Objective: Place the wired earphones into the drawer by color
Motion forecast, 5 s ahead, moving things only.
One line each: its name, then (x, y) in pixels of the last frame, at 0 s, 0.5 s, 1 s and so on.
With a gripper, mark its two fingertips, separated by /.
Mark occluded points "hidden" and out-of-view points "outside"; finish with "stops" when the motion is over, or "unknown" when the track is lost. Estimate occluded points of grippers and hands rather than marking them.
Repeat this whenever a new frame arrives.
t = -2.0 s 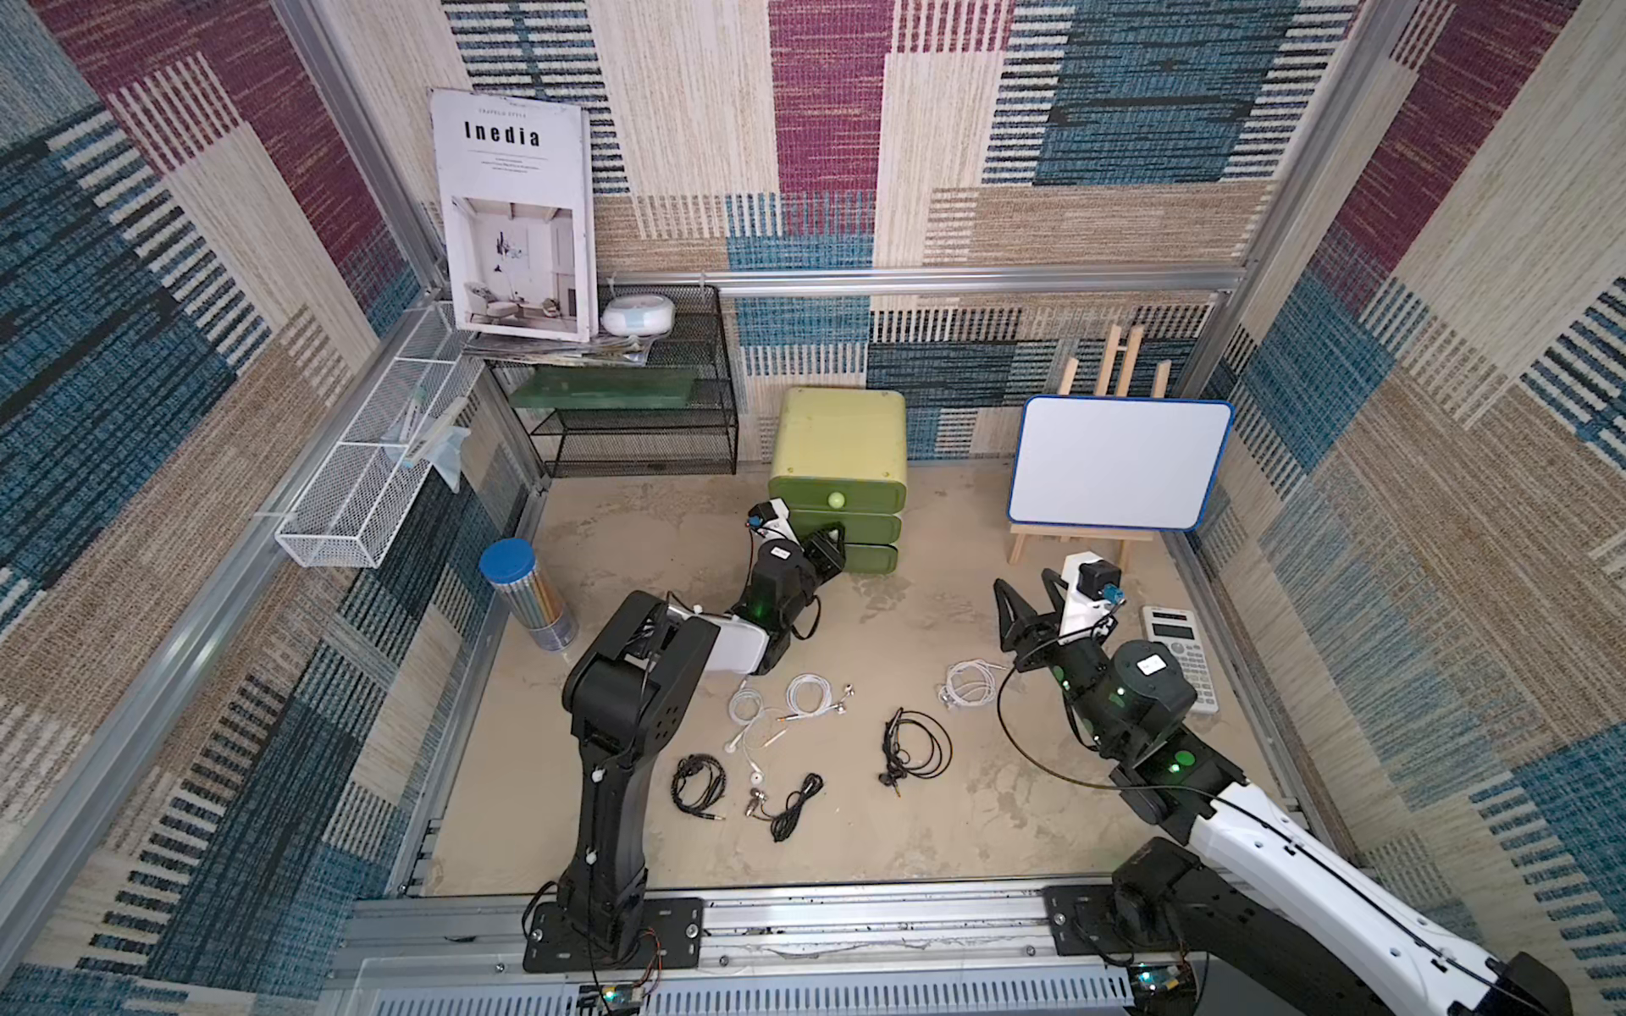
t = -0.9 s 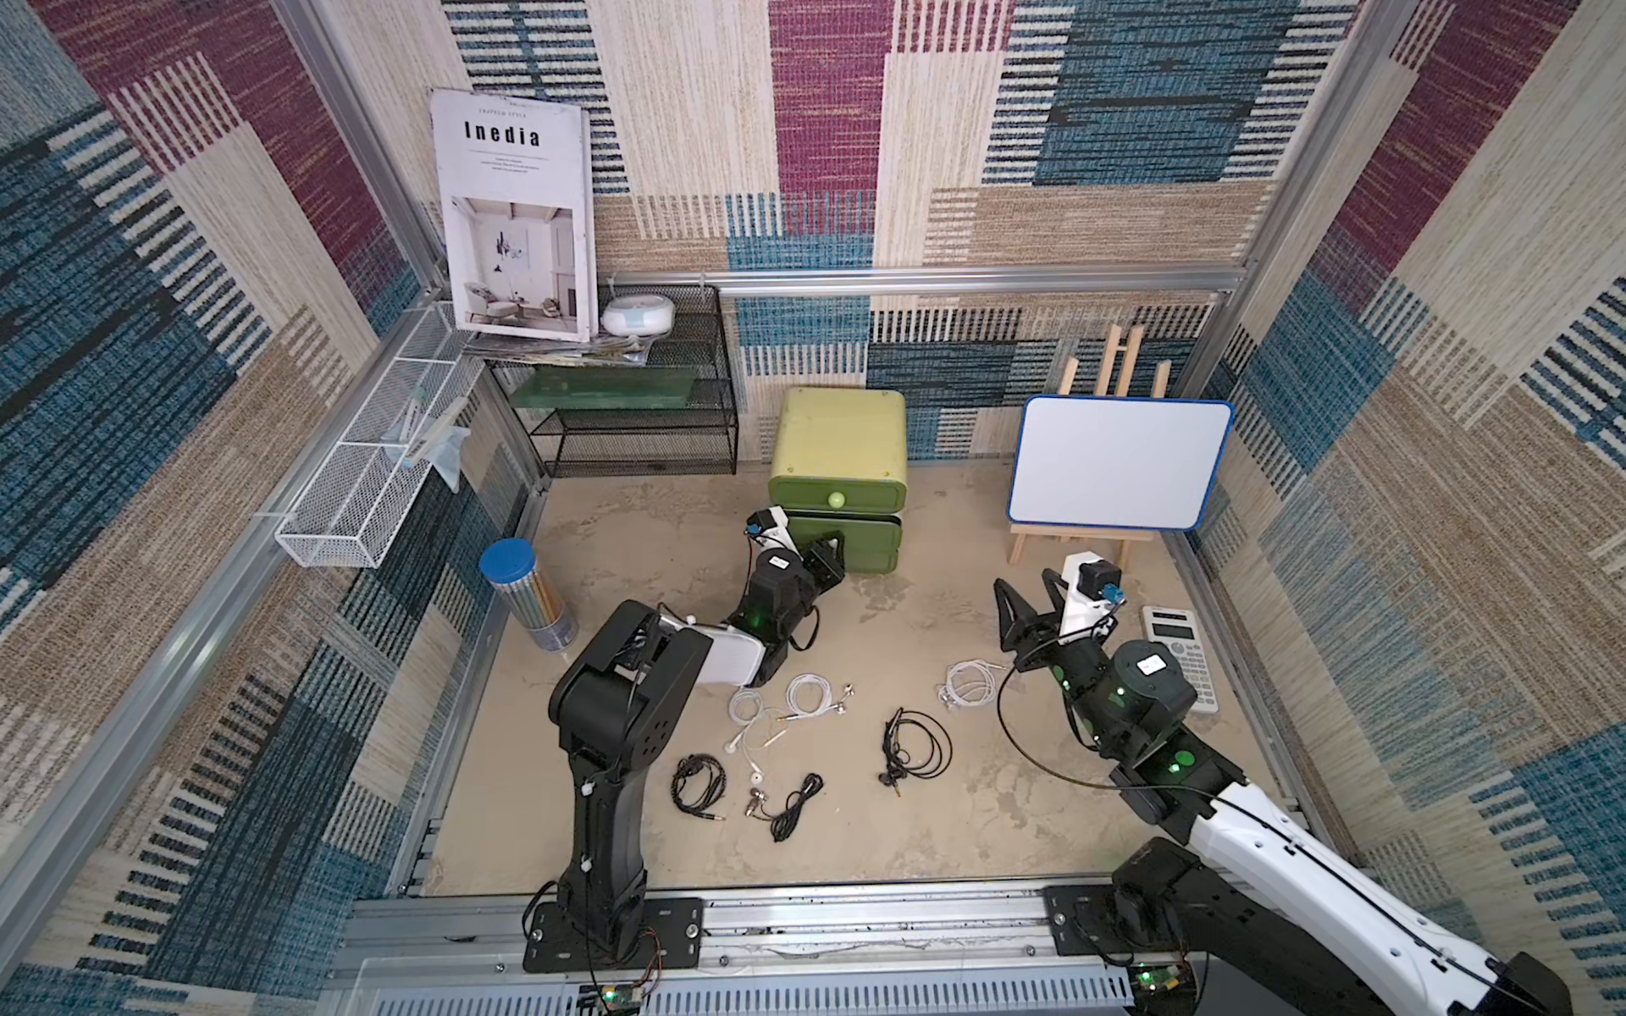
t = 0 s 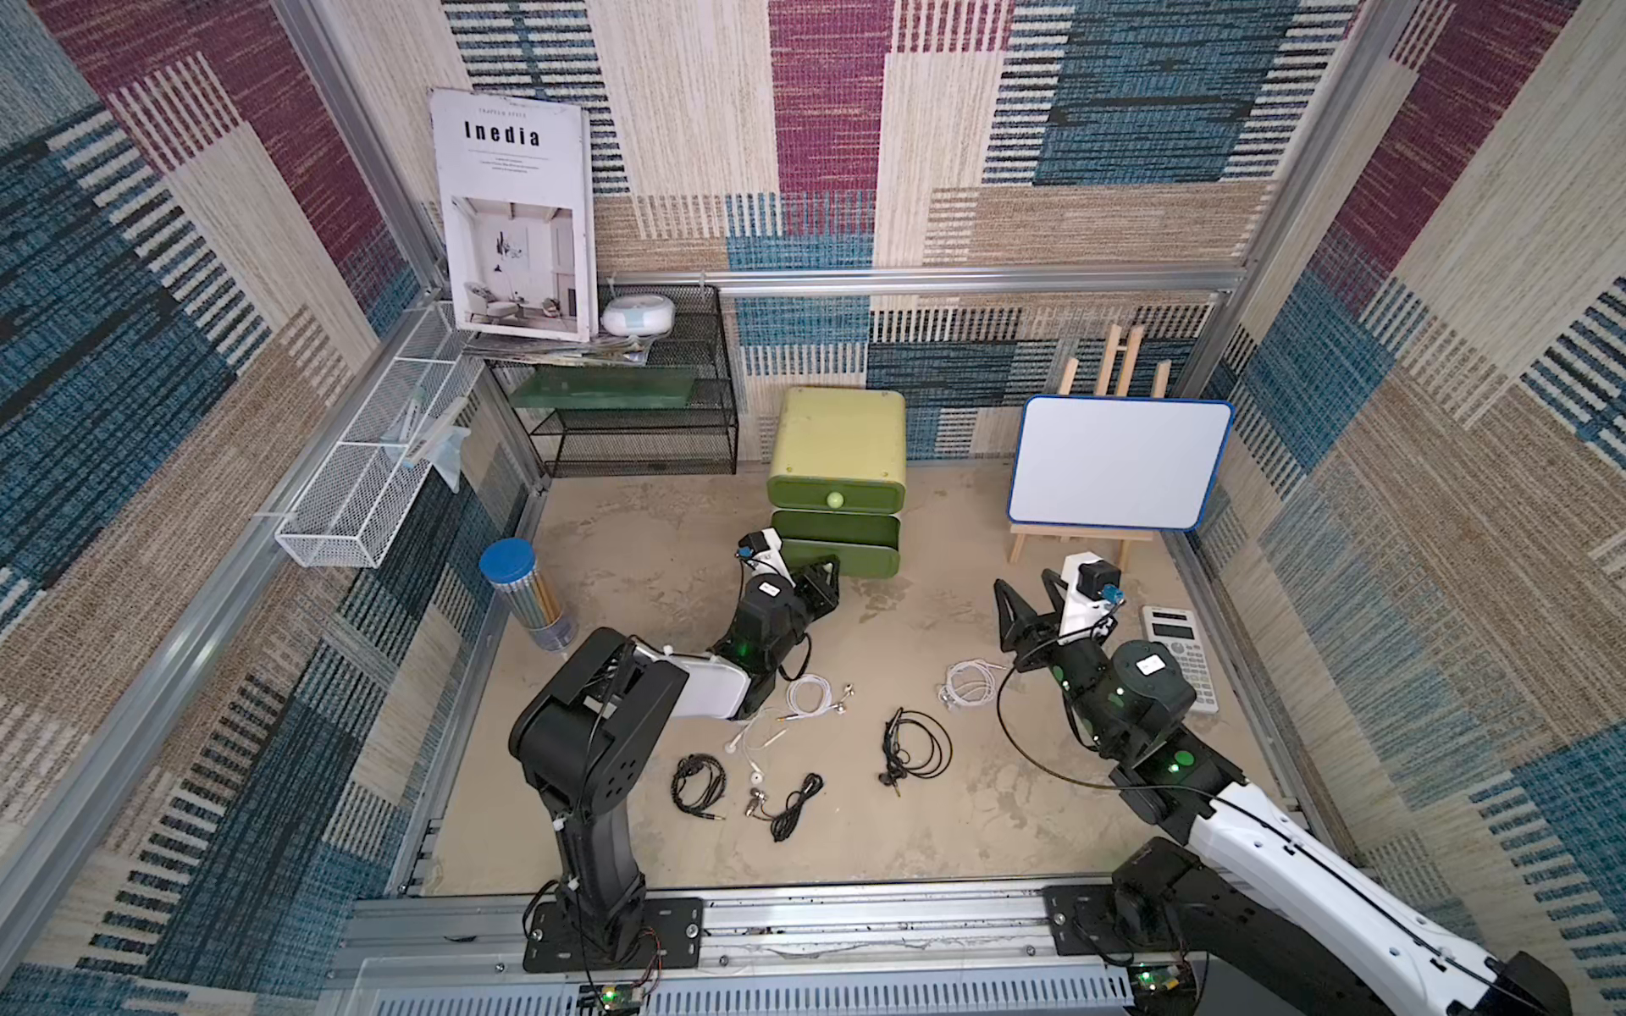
robot's left gripper: (827, 565)/(837, 559) (824, 578)/(834, 573) (820, 587)/(830, 582) (795, 595)/(828, 576) (736, 609)/(793, 592) (724, 650)/(789, 655) (727, 664)/(790, 675) stops
robot's right gripper: (997, 582)/(1043, 574) (997, 582)/(1043, 574) (997, 582)/(1043, 574) (995, 583)/(1042, 574) (970, 595)/(1014, 588) (958, 645)/(999, 644) (966, 681)/(1003, 686) (976, 676)/(1004, 679) (974, 677)/(995, 677) (984, 675)/(992, 675) (993, 672)/(996, 672)

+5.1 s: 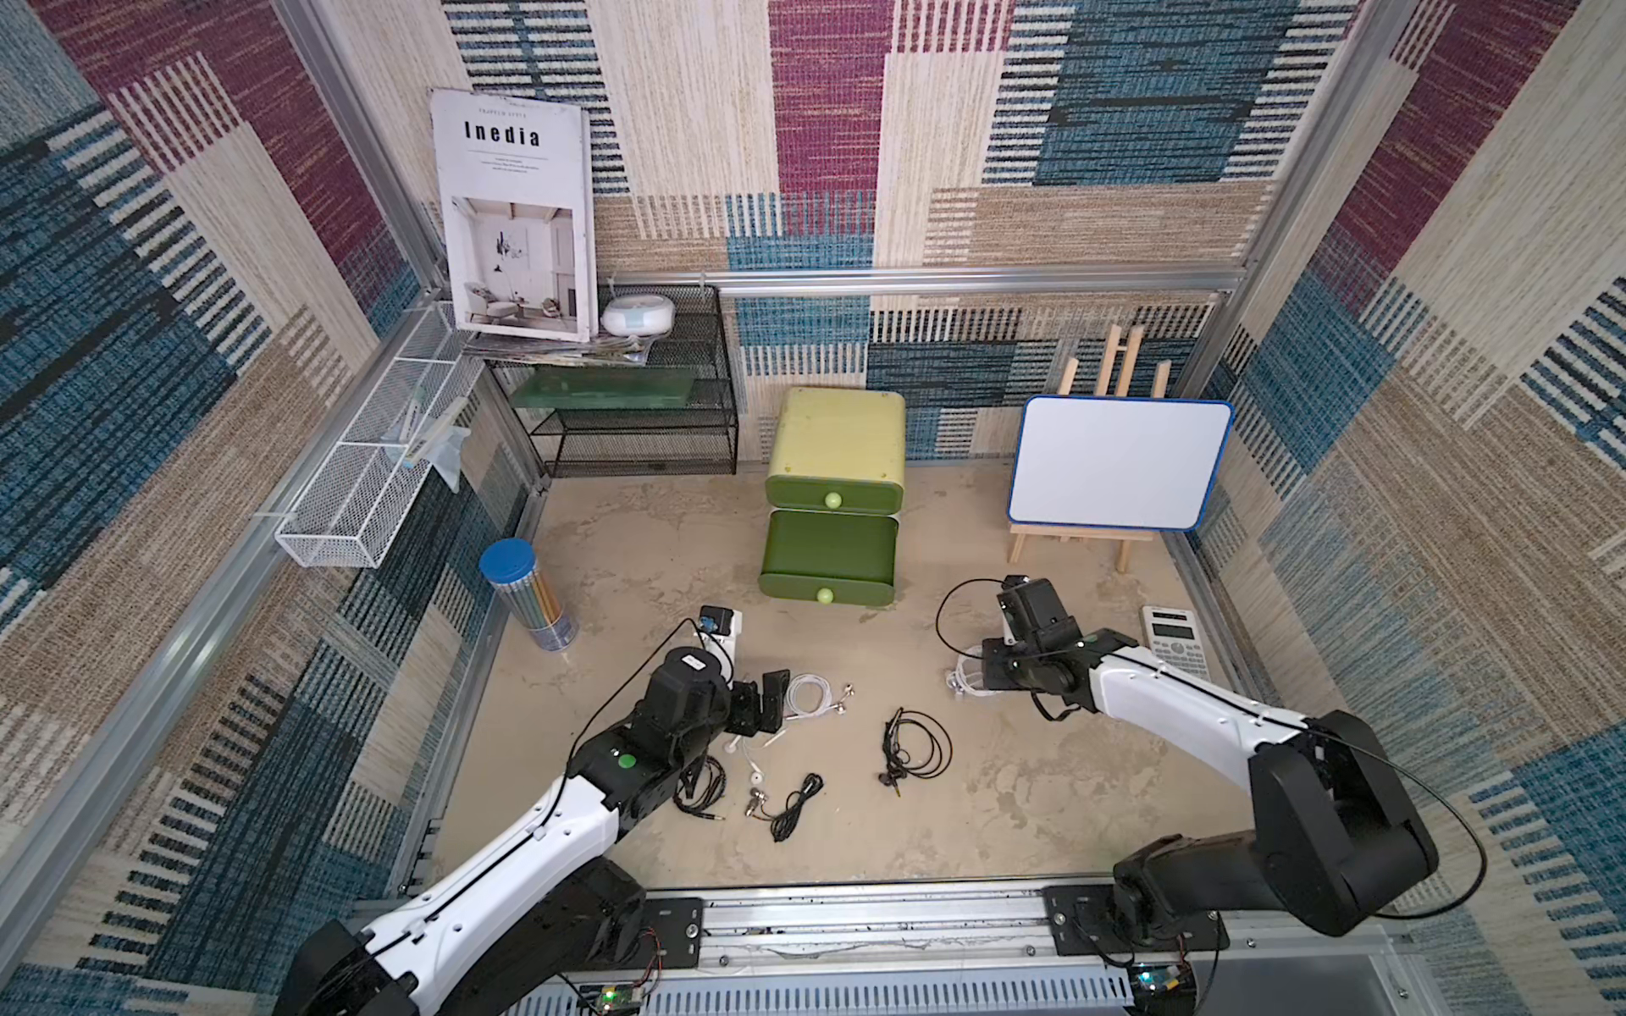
coiled white earphones: (971, 673) (960, 617) (908, 570) (867, 547) (848, 550) (851, 560) stops
robot's left gripper: (724, 664)/(787, 675) (722, 663)/(786, 675) (726, 663)/(788, 679) (726, 662)/(789, 679) (727, 663)/(789, 680) (727, 662)/(790, 679) (738, 658)/(799, 677) (765, 664)/(822, 683) (794, 681)/(839, 695) (807, 688)/(841, 703) (815, 702)/(840, 716)
robot's right gripper: (993, 664)/(997, 664) (980, 607)/(984, 607) (933, 553)/(936, 552) (884, 527)/(887, 527) (864, 537)/(867, 536) (852, 544)/(870, 540) (880, 555)/(915, 548) (956, 616)/(1022, 610) (966, 628)/(1030, 622) (975, 624)/(1041, 619) (980, 622)/(1046, 619)

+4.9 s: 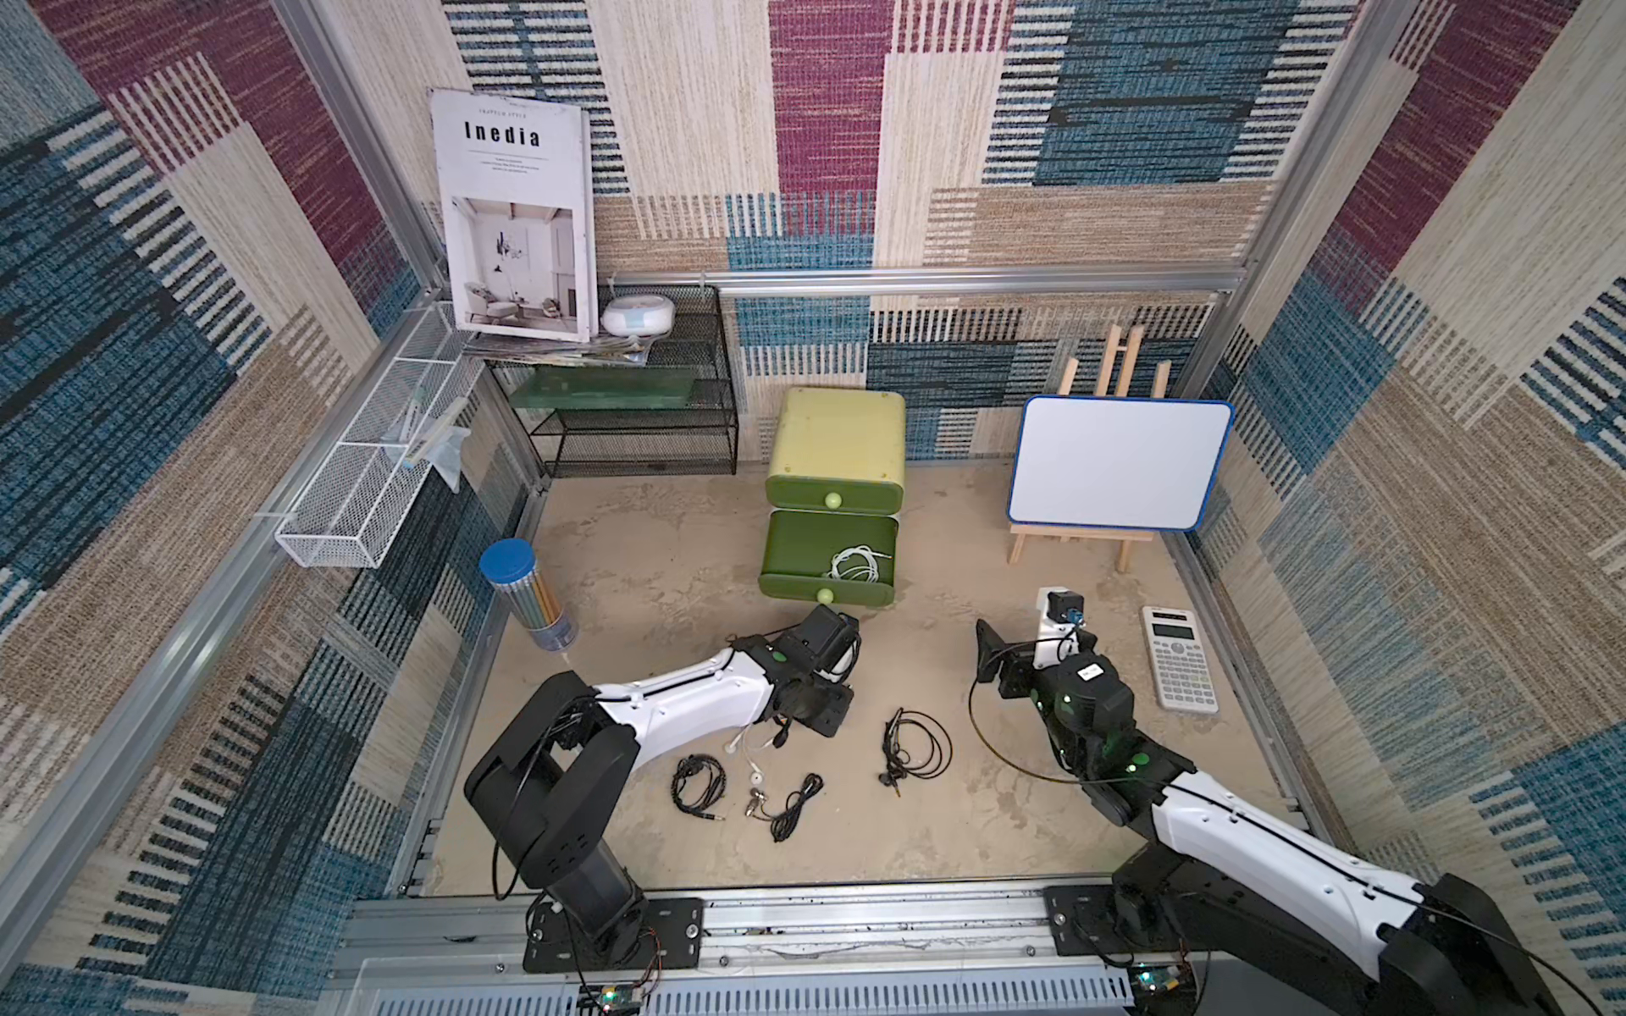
robot's left gripper: (815, 700)/(841, 714) (813, 707)/(836, 721) (819, 717)/(828, 723) (823, 720)/(827, 722) (821, 711)/(825, 713) (814, 679)/(818, 680) (829, 618)/(832, 619) (827, 555)/(830, 556) (816, 542)/(820, 542) (812, 539)/(816, 540) (791, 533)/(827, 539)

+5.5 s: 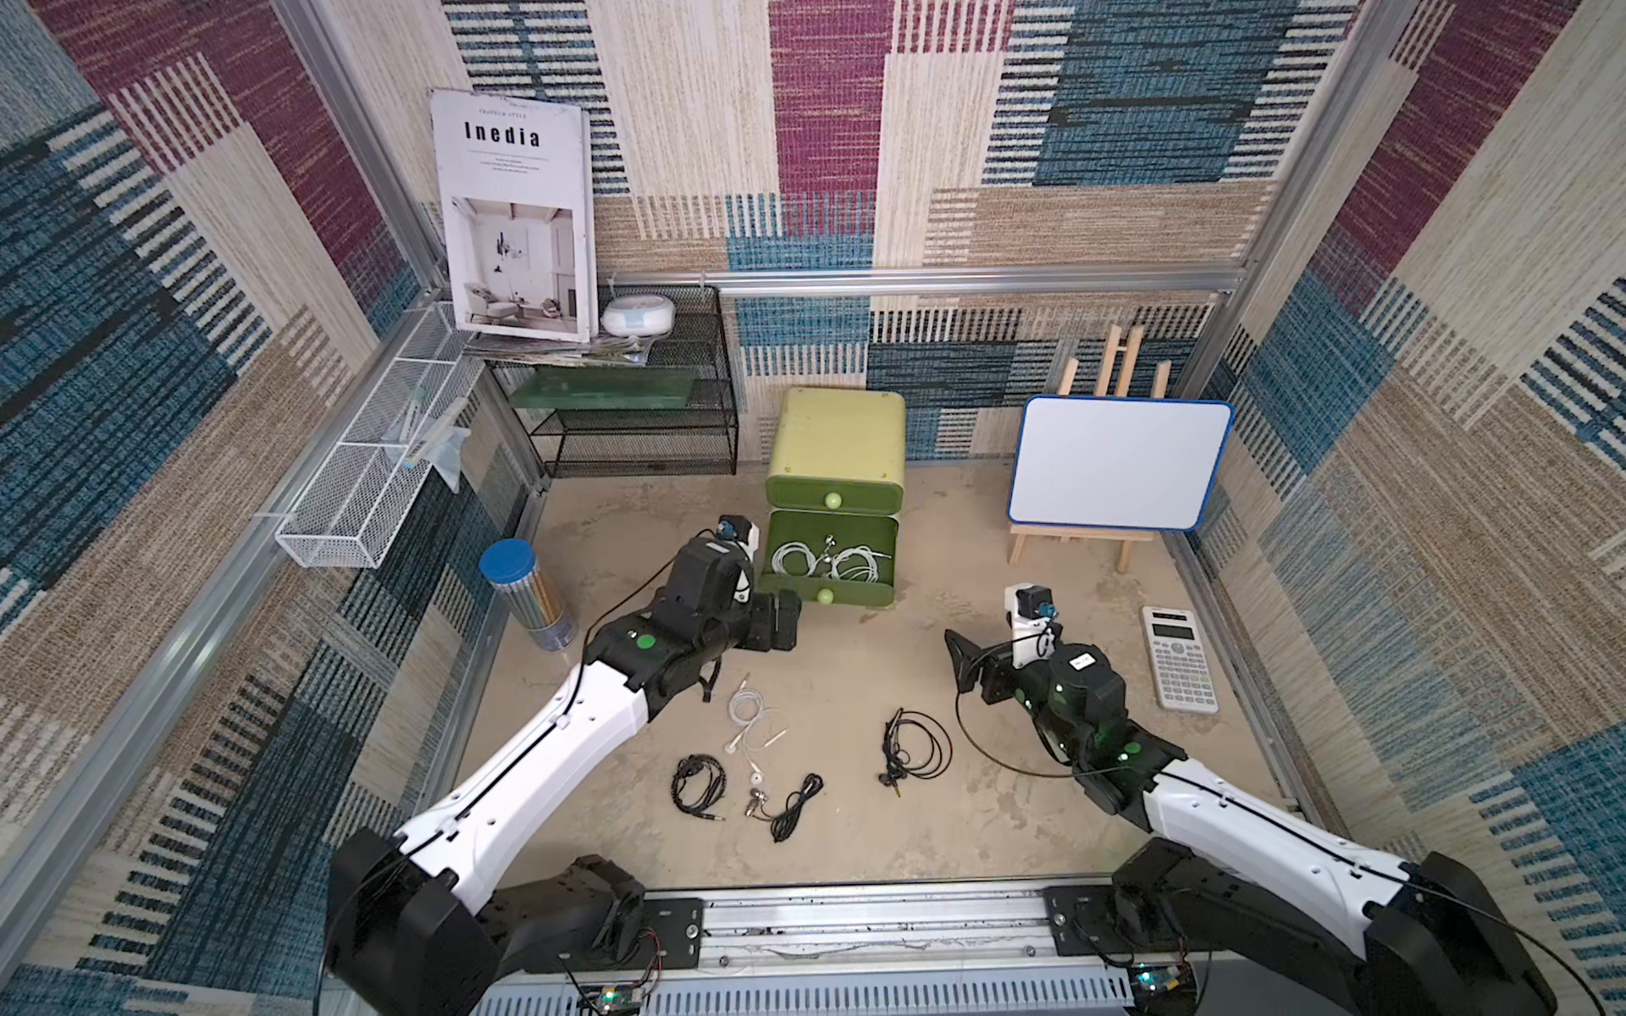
white earphones with loose ends: (749, 719) (749, 719) (749, 719) (749, 719) (749, 719) (749, 719) (752, 721) (752, 721) (752, 715) (757, 679) (768, 625)
robot's left gripper: (732, 598)/(799, 605) (713, 691)/(778, 697) (727, 698)/(775, 705) (740, 701)/(778, 709) (748, 707)/(778, 714) (753, 712)/(774, 718) (758, 715)/(771, 718) (762, 715)/(766, 716) (758, 703)/(761, 704) (746, 666)/(750, 666) (752, 609)/(756, 609)

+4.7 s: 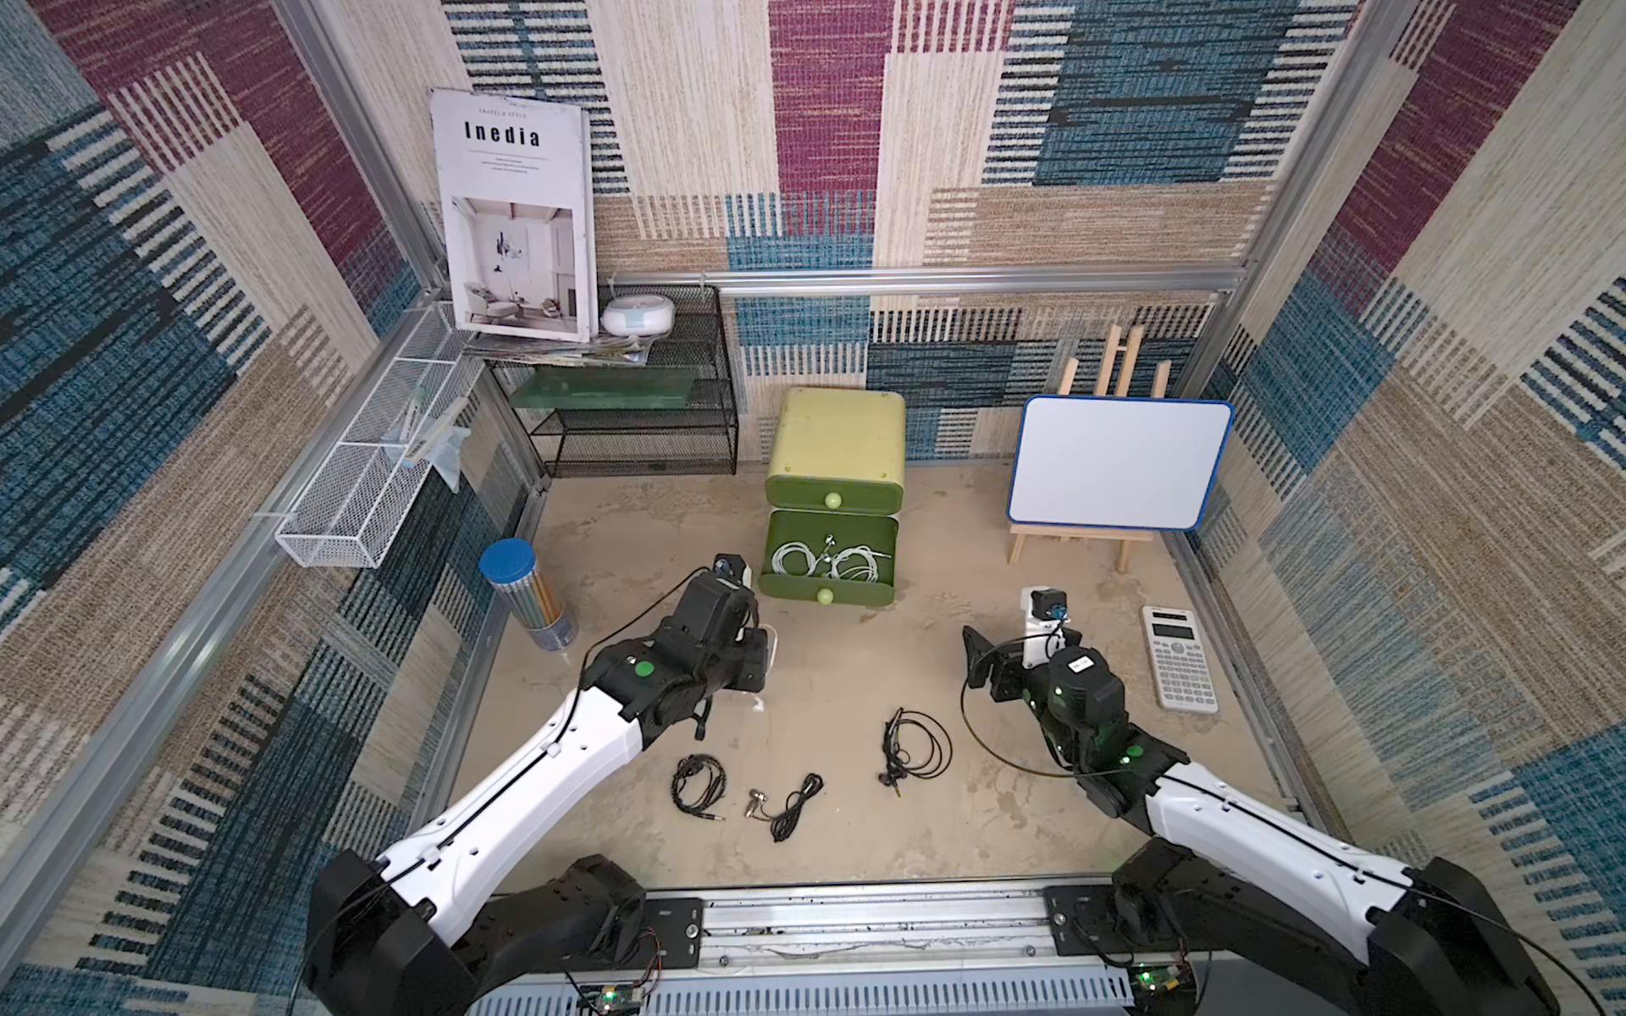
white earphones with loose ends: (760, 660) (774, 601) (796, 552) (809, 538) stops
robot's left gripper: (746, 645)/(750, 645) (762, 583)/(766, 583) (782, 527)/(786, 527) (799, 514)/(803, 514) (806, 534)/(810, 534) (784, 537)/(818, 536) (756, 587)/(801, 577) (776, 616)/(812, 600) (796, 610)/(823, 595) (808, 604)/(826, 592) (816, 601)/(831, 591)

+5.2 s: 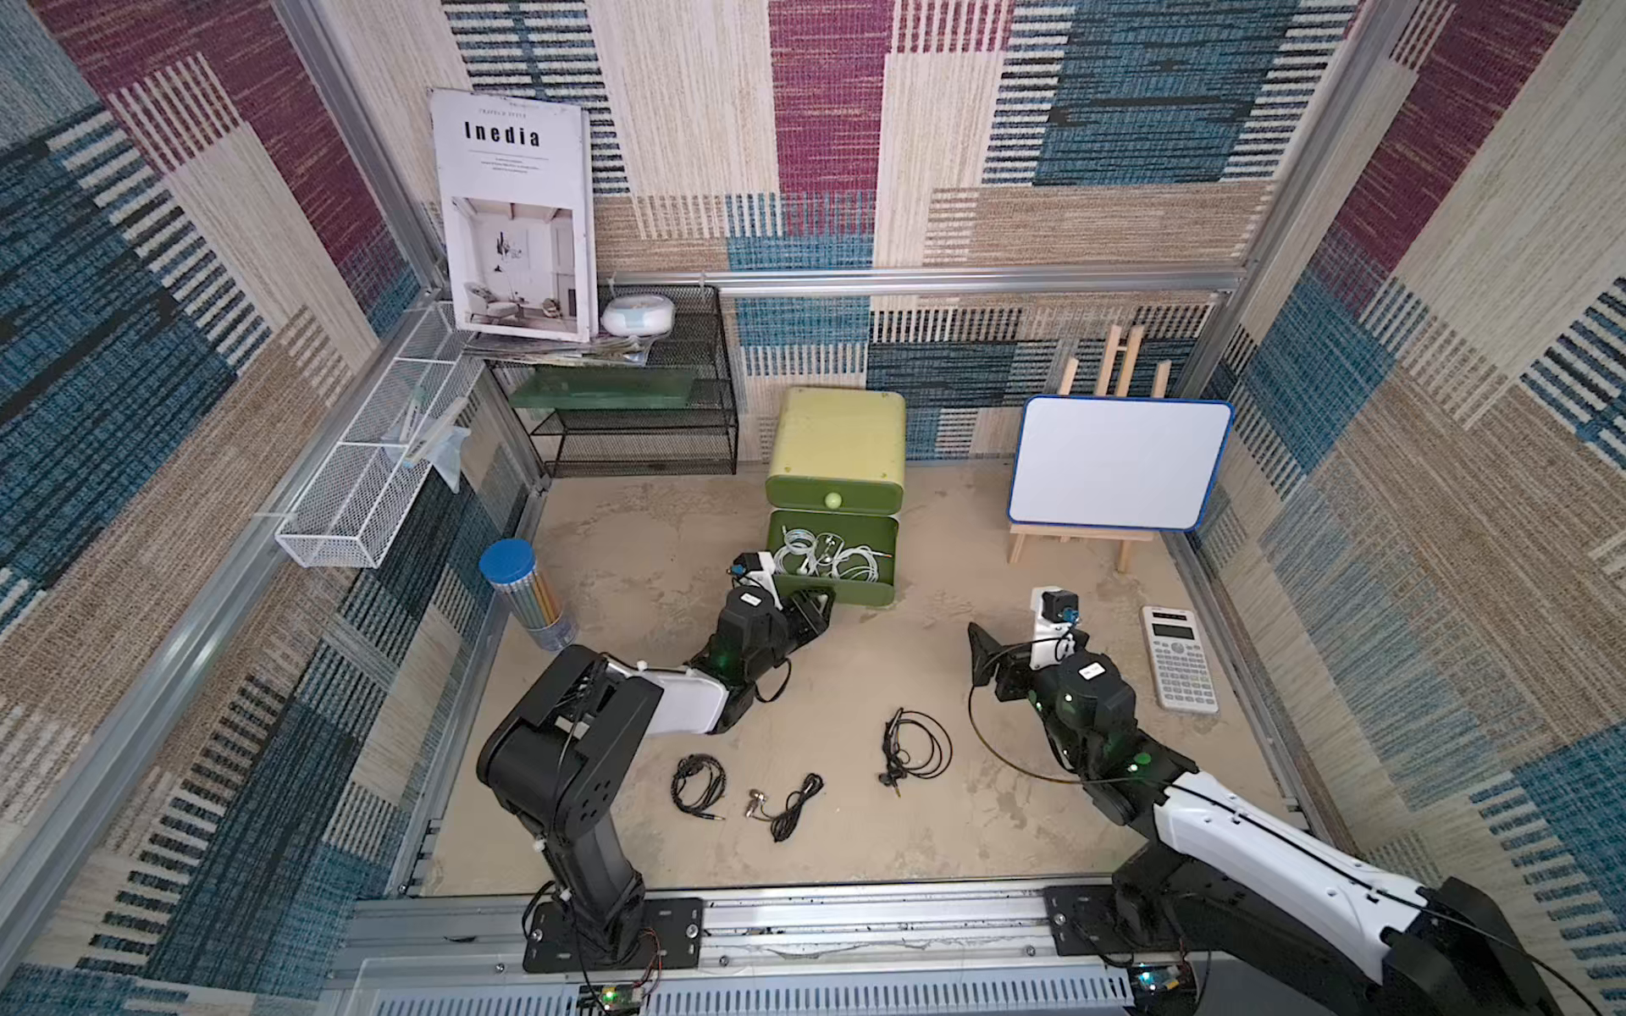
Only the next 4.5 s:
green middle drawer: (828, 556) (831, 552) (833, 542) (833, 534) (833, 526) stops
coiled white earphones: (856, 564) (856, 557) (859, 547) (859, 539) (859, 530) (859, 523) hidden hidden hidden hidden
coiled white earphones: (798, 559) (798, 554) (800, 544) (798, 536) (798, 527) (798, 521) hidden hidden hidden hidden
white earphones with loose ends: (810, 549) (813, 544) (816, 537) (816, 529) (816, 521) (816, 516) hidden hidden hidden hidden
robot's left gripper: (818, 602)/(833, 592) (821, 592)/(834, 584) (821, 578)/(834, 570) (814, 567)/(827, 558) (808, 551)/(820, 543) (806, 542)/(817, 534) (809, 534)/(820, 526) (809, 532)/(820, 524) (795, 550)/(809, 540) (776, 588)/(792, 577)

